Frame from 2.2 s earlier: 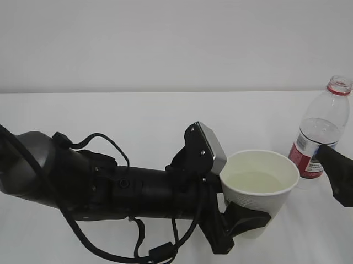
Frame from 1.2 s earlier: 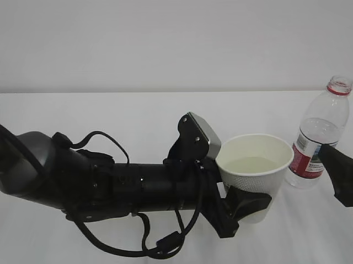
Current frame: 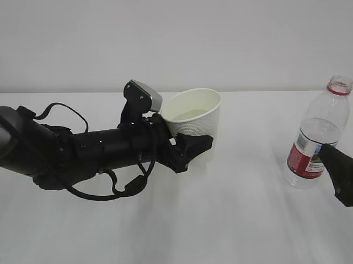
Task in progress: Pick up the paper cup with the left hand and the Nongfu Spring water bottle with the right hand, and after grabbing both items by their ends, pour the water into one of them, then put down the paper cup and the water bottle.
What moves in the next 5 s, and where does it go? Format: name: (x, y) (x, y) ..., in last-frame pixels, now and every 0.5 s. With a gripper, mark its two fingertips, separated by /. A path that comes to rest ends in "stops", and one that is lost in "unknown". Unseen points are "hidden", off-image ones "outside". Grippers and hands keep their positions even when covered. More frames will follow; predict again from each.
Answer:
white paper cup: (194, 123) (161, 124) (128, 125) (100, 126) (90, 124) (71, 123) (56, 124) (49, 124) (46, 125) (46, 129) (49, 135)
robot's left gripper: (192, 128)/(209, 141) (171, 121)/(187, 132) (135, 121)/(150, 129) (98, 132)/(114, 138) (92, 128)/(109, 134) (67, 135)/(87, 138) (54, 134)/(75, 136) (44, 133)/(66, 134) (44, 134)/(67, 135) (44, 137)/(67, 138) (50, 142)/(71, 144)
robot's right gripper: (325, 153)/outside (328, 158)/outside (329, 158)/outside (329, 160)/outside (331, 159)/outside (335, 159)/outside (328, 176)/outside stops

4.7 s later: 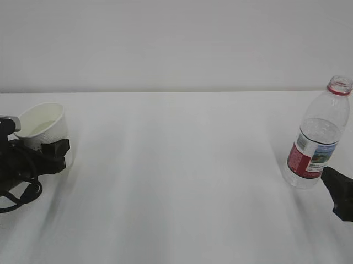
white paper cup: (46, 133) (52, 137) (57, 141) (59, 142) (60, 143) (60, 144) (64, 148) stops
robot's left gripper: (44, 141)/(66, 143) (53, 144)/(74, 148) (56, 148)/(77, 152) (58, 151)/(78, 155) (59, 151)/(80, 155) (57, 152)/(84, 155) (61, 161)/(88, 164) (57, 178)/(84, 183) (45, 195)/(73, 200) (39, 212)/(66, 217) (40, 197)/(65, 203)
robot's right gripper: (327, 176)/outside (327, 176)/outside (327, 176)/outside (328, 176)/outside (328, 176)/outside (328, 176)/outside (328, 176)/outside (326, 176)/outside (314, 181)/(347, 176) (323, 158)/outside (346, 132)/outside

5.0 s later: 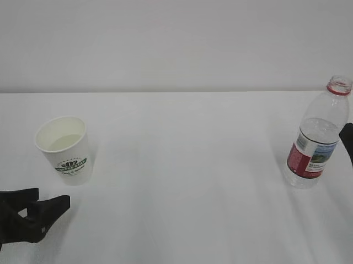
robot's left gripper: (39, 194)/(65, 200) (22, 149)/(50, 155) outside/(24, 107) outside/(20, 76) outside outside outside stops
robot's right gripper: (346, 132)/outside outside outside outside outside outside stops

